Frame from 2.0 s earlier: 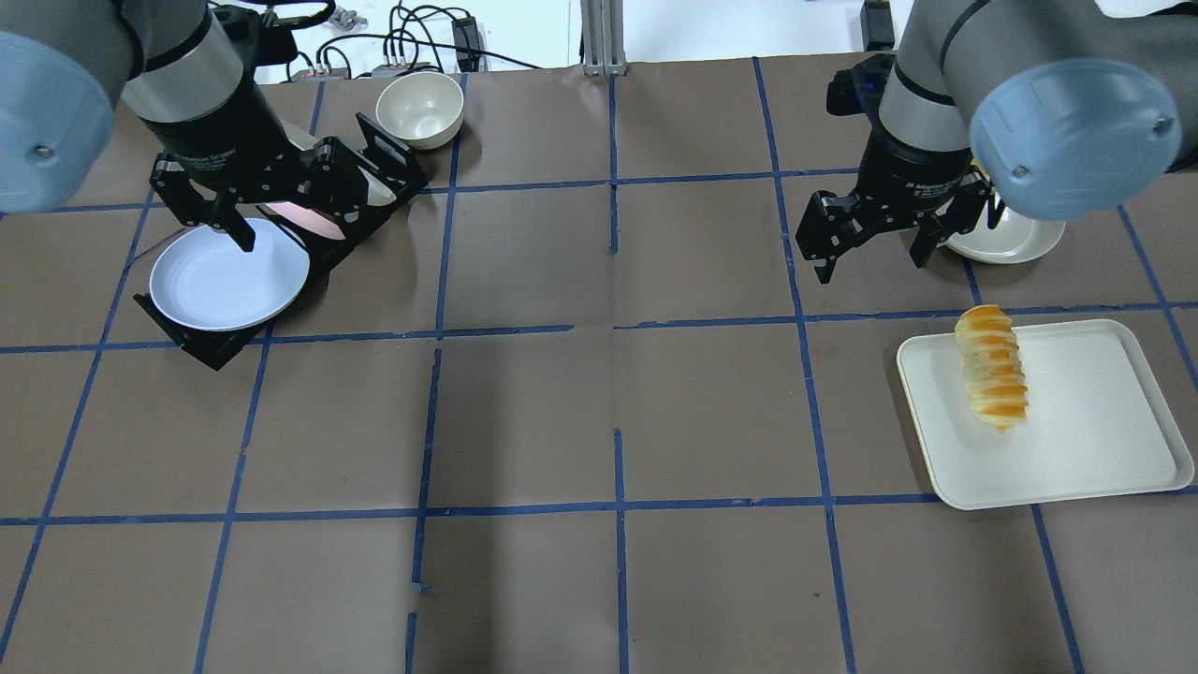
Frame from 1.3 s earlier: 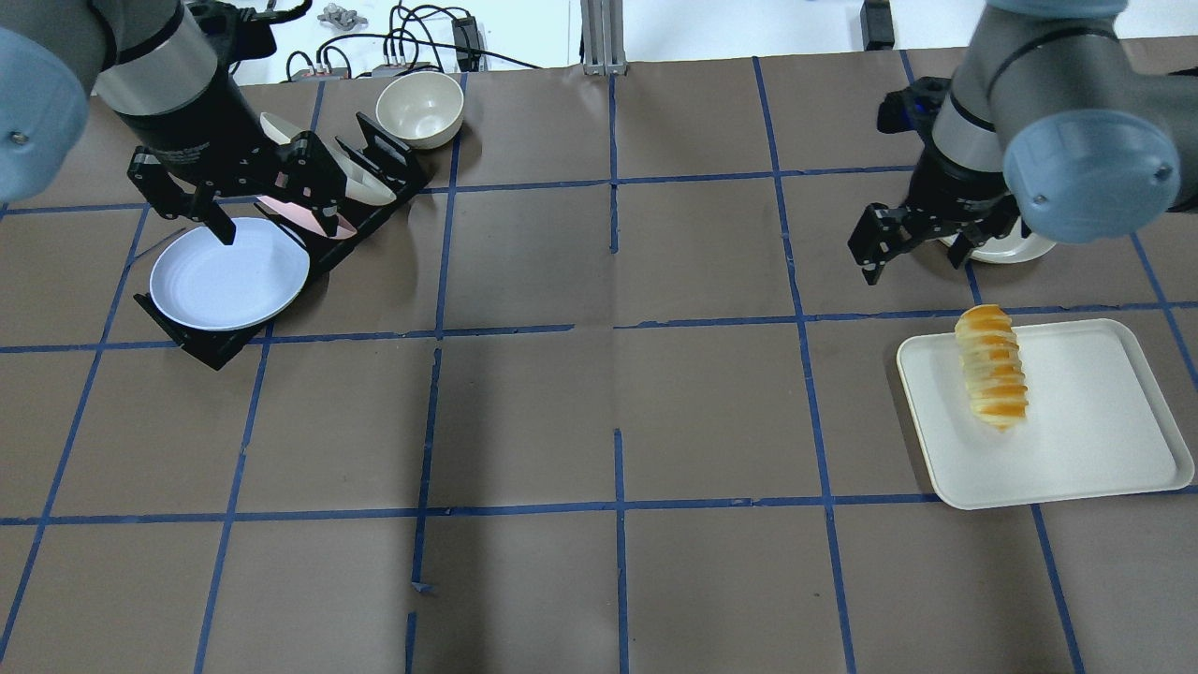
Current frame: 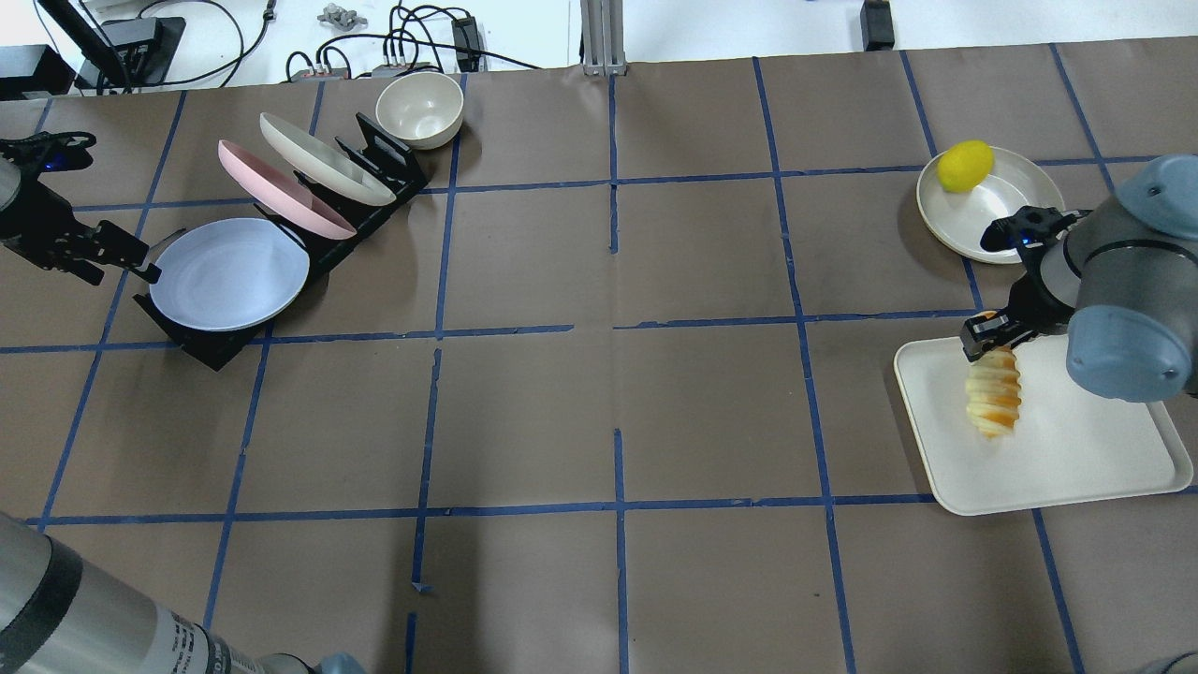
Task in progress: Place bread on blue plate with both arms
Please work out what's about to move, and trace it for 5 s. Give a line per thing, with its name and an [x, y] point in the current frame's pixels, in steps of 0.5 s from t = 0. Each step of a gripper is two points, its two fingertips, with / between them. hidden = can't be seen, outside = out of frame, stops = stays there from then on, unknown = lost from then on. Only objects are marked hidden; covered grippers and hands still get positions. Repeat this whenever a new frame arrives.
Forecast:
golden bread roll: [992, 382] [970, 362] [931, 346] [889, 332] [852, 318] [852, 318] [852, 318] [852, 318] [852, 318] [852, 318] [837, 317]
light blue plate: [228, 273] [228, 273] [217, 270] [203, 266] [189, 263] [170, 275] [284, 279] [453, 279] [546, 290] [603, 305] [612, 313]
robot's left gripper: [100, 278]/[154, 276] [136, 277]/[182, 271] [156, 279]/[183, 274] [162, 269]/[165, 269] [119, 255]/[122, 255] [79, 268]/[82, 267] [190, 271]/[194, 270] [377, 264]/[381, 263] [485, 271]/[489, 271] [540, 289]/[543, 289] [526, 284]/[555, 282]
robot's right gripper: [966, 351]/[1009, 341] [969, 327]/[979, 326] [899, 296]/[909, 295] [853, 271]/[867, 270] stops

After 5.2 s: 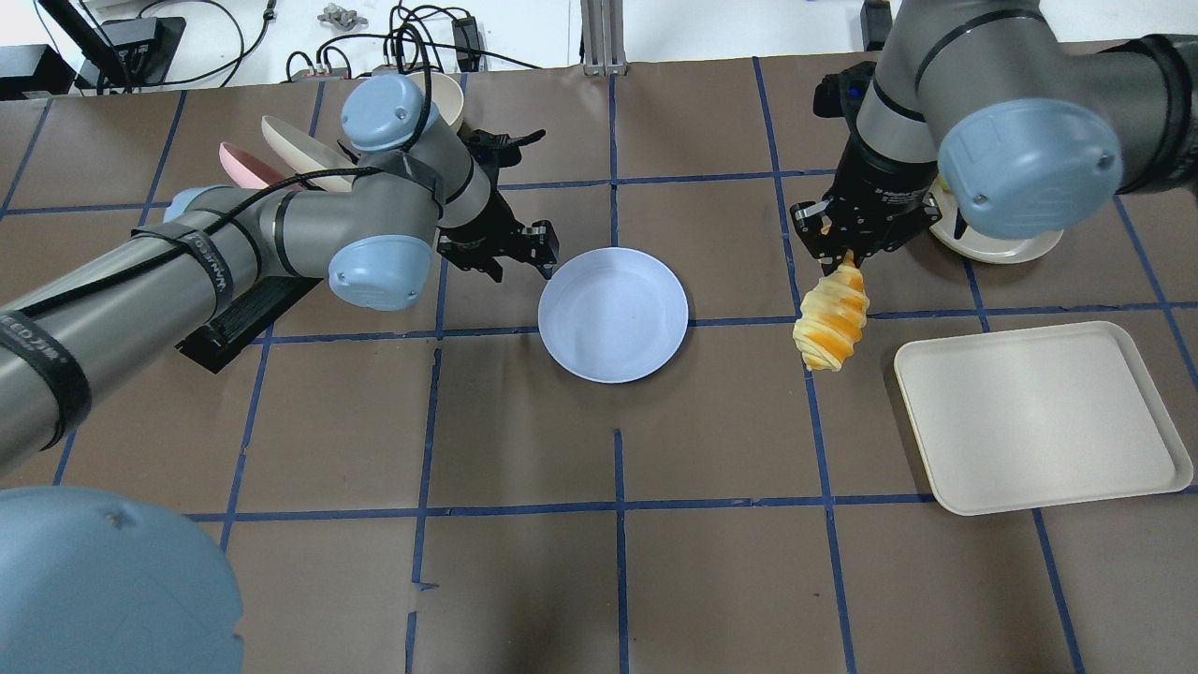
golden bread roll: [831, 316] [730, 310] [632, 303] [621, 306] [610, 309] stops
robot's left gripper: [504, 275]/[545, 272] [390, 264]/[460, 253] [291, 251]/[379, 245] [240, 231]/[339, 226] [261, 223]/[355, 216] [259, 213]/[355, 207] [257, 210]/[352, 203] [254, 213]/[350, 206] stops
robot's right gripper: [829, 271]/[845, 270] [720, 267]/[736, 265] [626, 271]/[642, 269] [604, 271]/[654, 263] [620, 255]/[687, 242] [732, 262]/[803, 247] [832, 262]/[915, 251] [850, 219]/[942, 209] stops

